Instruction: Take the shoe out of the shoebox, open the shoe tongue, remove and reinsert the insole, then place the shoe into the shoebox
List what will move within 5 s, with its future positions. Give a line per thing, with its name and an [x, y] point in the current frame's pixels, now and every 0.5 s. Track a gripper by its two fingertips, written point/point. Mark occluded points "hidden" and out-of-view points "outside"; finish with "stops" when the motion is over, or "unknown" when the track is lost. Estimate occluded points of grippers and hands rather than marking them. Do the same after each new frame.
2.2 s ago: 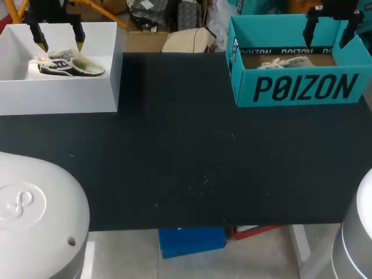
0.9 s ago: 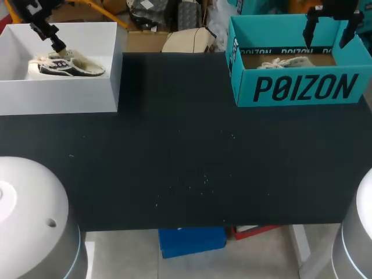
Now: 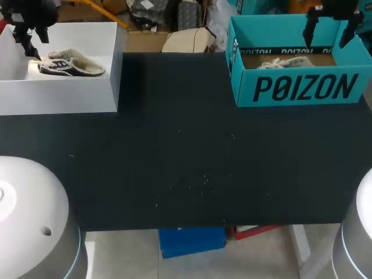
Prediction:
black and white canvas sneaker: [67, 67] [67, 67] [67, 67] [67, 67] [67, 67] [80, 53] [96, 33] [127, 55] [167, 105] [181, 142] [180, 146]
robot's left gripper: [46, 45]/[39, 60] [50, 51]/[46, 64] [62, 60]/[59, 69] [66, 74]/[63, 81] [67, 78]/[67, 78] [61, 56]/[61, 56] [81, 33]/[81, 33] [138, 50]/[138, 50] [174, 108]/[174, 109] [189, 145]/[189, 146] [190, 153]/[190, 162]

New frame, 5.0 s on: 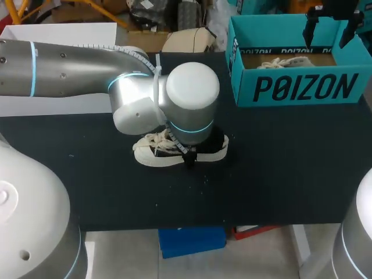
robot's left gripper: [190, 153]/[190, 162] [186, 127]/[188, 153] [147, 117]/[147, 144] [116, 119]/[113, 146] [113, 120]/[110, 148] stops
robot's right gripper: [309, 48]/[338, 47] [309, 48]/[338, 47] [309, 48]/[338, 47] [309, 48]/[338, 47] [309, 48]/[338, 47] [311, 60]/[335, 51] [311, 72]/[324, 55] [317, 87]/[315, 64] [308, 99]/[291, 76] [283, 120]/[264, 96] [256, 133]/[241, 110]

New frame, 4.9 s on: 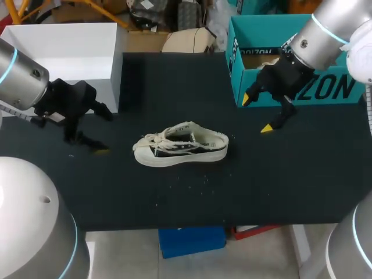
robot's right gripper: [261, 132]/[245, 109] [242, 144]/[232, 120] [231, 150]/[224, 126] [226, 154]/[221, 130] [221, 156]/[217, 132] [218, 158]/[214, 135] [214, 159]/[212, 136] [210, 161]/[208, 139] stops

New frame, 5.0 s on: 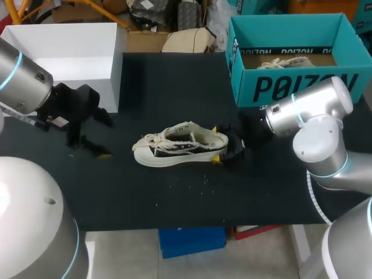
robot's left gripper: [113, 127]/[111, 153] [125, 138]/[135, 159] [122, 132]/[141, 147] [137, 127]/[164, 138] [150, 126]/[178, 137] [156, 125]/[186, 132] [159, 128]/[188, 136] [163, 127]/[191, 135] [172, 133]/[199, 143] [173, 137]/[191, 145] [179, 140]/[180, 140]

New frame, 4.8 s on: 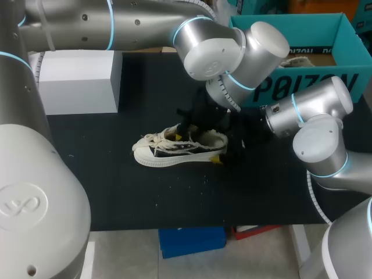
robot's left gripper: [176, 140]/[183, 143] [179, 136]/[180, 136] [165, 132]/[165, 132] [149, 138]/[149, 138] [123, 138]/[143, 142] [110, 145]/[138, 150] [133, 130]/[147, 136] [167, 120]/[167, 120] [171, 122]/[171, 122] [172, 123]/[172, 123] [179, 125]/[179, 125]

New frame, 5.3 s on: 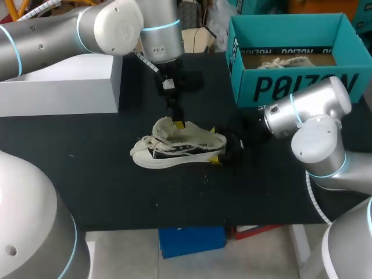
robot's left gripper: [182, 129]/[182, 129] [188, 132]/[188, 132] [185, 134]/[185, 134] [188, 143]/[188, 143] [192, 152]/[192, 152] [192, 157]/[192, 157] [192, 155]/[192, 158] [190, 154]/[191, 159] [183, 153]/[185, 161] [179, 154]/[180, 160] [176, 151]/[177, 159]

